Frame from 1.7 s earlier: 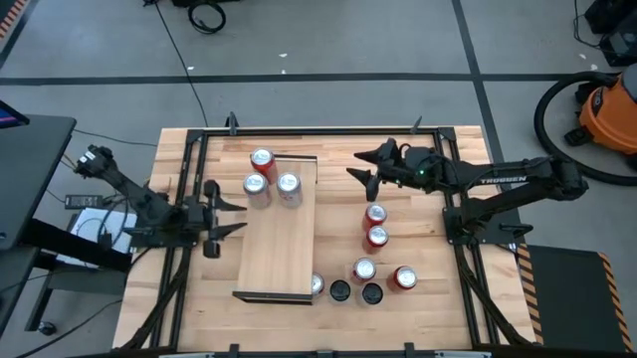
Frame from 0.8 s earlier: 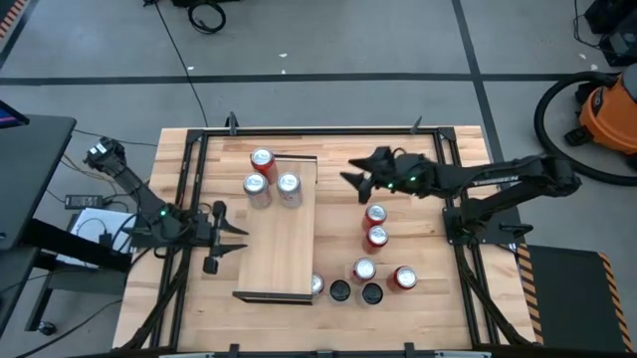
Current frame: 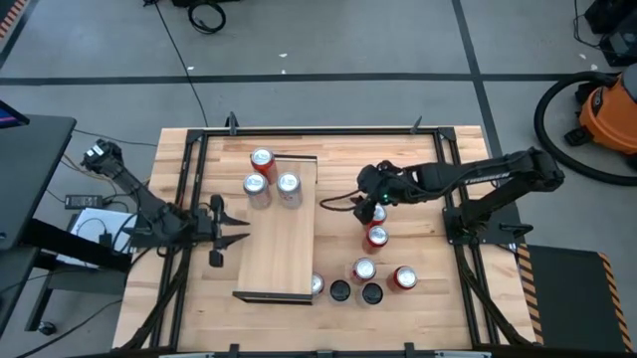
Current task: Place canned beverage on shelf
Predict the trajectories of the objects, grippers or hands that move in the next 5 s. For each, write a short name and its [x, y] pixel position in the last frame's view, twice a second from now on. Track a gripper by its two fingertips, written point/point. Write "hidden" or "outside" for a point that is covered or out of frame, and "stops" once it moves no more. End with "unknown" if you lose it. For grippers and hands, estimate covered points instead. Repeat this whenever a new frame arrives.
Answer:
red soda can: [373, 218] [373, 218] [373, 218] [373, 218] [376, 215] [378, 212] [371, 203] [357, 190] hidden hidden hidden
robot's right gripper: [350, 199]/[360, 185] [354, 205]/[363, 192] [357, 210]/[367, 195] [359, 214]/[377, 197] [368, 223]/[386, 207] [373, 223]/[388, 207] [375, 211]/[379, 192] [358, 192]/[363, 172] [353, 196]/[357, 177] [352, 202]/[352, 182] [348, 207]/[347, 185]

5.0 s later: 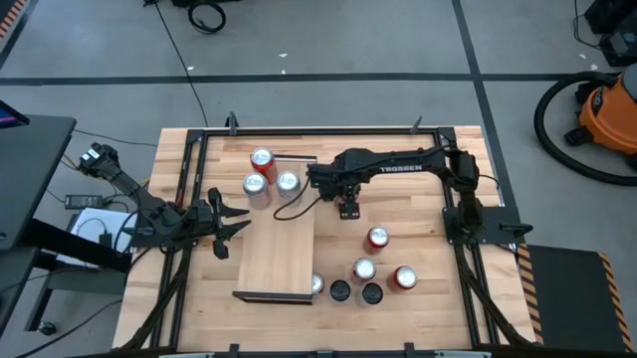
red soda can: hidden hidden hidden [344, 198] [344, 198] [344, 198] [344, 198] [345, 196] [344, 189] [335, 172] [326, 163]
robot's right gripper: [348, 207]/[347, 185] [350, 207]/[350, 184] [354, 205]/[358, 182] [354, 209]/[361, 188] [346, 207]/[354, 186] [340, 203]/[348, 182] [333, 204]/[341, 183] [334, 205]/[340, 186] [332, 199]/[334, 181] [327, 183]/[327, 164] [318, 177]/[314, 157]

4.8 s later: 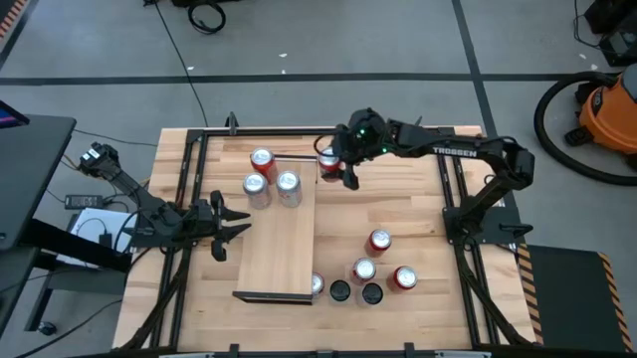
red soda can: [329, 163] [322, 163] [315, 162] [311, 162] [311, 163] [311, 163] [307, 165] [307, 158] [305, 162] stops
robot's right gripper: [322, 177]/[320, 157] [310, 179]/[305, 159] [306, 175]/[301, 155] [303, 174]/[299, 154] [303, 175]/[300, 156] [303, 175]/[300, 156] [299, 177]/[297, 157] [298, 170]/[296, 150] [297, 173]/[295, 154] stops

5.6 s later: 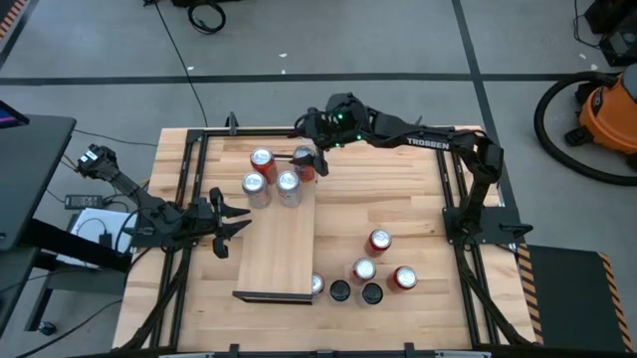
red soda can: [378, 243] [378, 243] [378, 243] [378, 243] [378, 243] [378, 243] [378, 243] [378, 243] [371, 229] [359, 217] [342, 213]
robot's right gripper: [290, 163]/[288, 139] [312, 152]/[314, 126] [322, 166]/[326, 145] [313, 165]/[317, 146] [322, 178]/[325, 159] [354, 220]/[364, 203] [370, 237]/[385, 219] [375, 249]/[390, 232] [376, 247]/[388, 232] [351, 222]/[363, 207] [344, 223]/[353, 205]

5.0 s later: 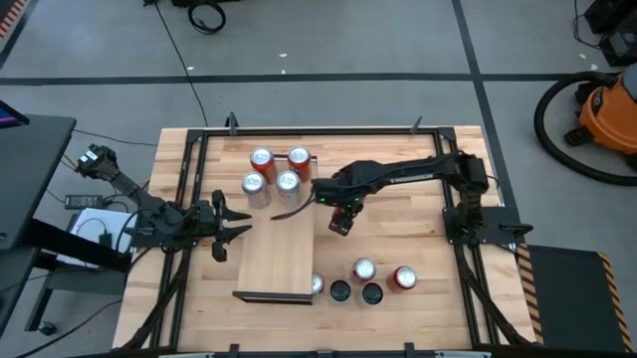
red soda can: [342, 213] [343, 221] [343, 221] [343, 221] [343, 221] [343, 221] [343, 221] [343, 221] [334, 216] [319, 212] [308, 214]
robot's right gripper: [344, 223]/[353, 205] [346, 231]/[351, 211] [342, 234]/[348, 211] [339, 230]/[345, 206] [342, 228]/[347, 203] [345, 224]/[348, 199] [335, 230]/[338, 205] [338, 231]/[339, 211] [329, 225]/[331, 205] [316, 218]/[318, 195] [290, 237]/[291, 213]

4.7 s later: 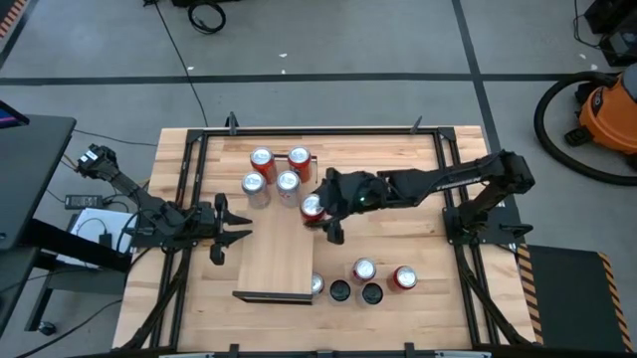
red soda can: [314, 212] [304, 216] [295, 220] [290, 221] [288, 221] [282, 222] [273, 224] [264, 226] stops
robot's left gripper: [252, 222]/[252, 232] [252, 223]/[252, 233] [253, 223]/[252, 234] [253, 225]/[252, 237] [253, 225]/[252, 237] [252, 217]/[252, 230] [246, 212]/[248, 225] [247, 214]/[248, 227] [247, 221]/[247, 234] [251, 241]/[248, 253] [257, 242]/[255, 254]
robot's right gripper: [305, 223]/[305, 199] [284, 235]/[287, 211] [282, 228]/[286, 199] [304, 239]/[308, 210] [301, 238]/[304, 219] [296, 233]/[298, 218] [289, 238]/[291, 223] [282, 238]/[284, 224] [274, 251]/[275, 237] [274, 257]/[274, 242] [273, 249]/[273, 234]

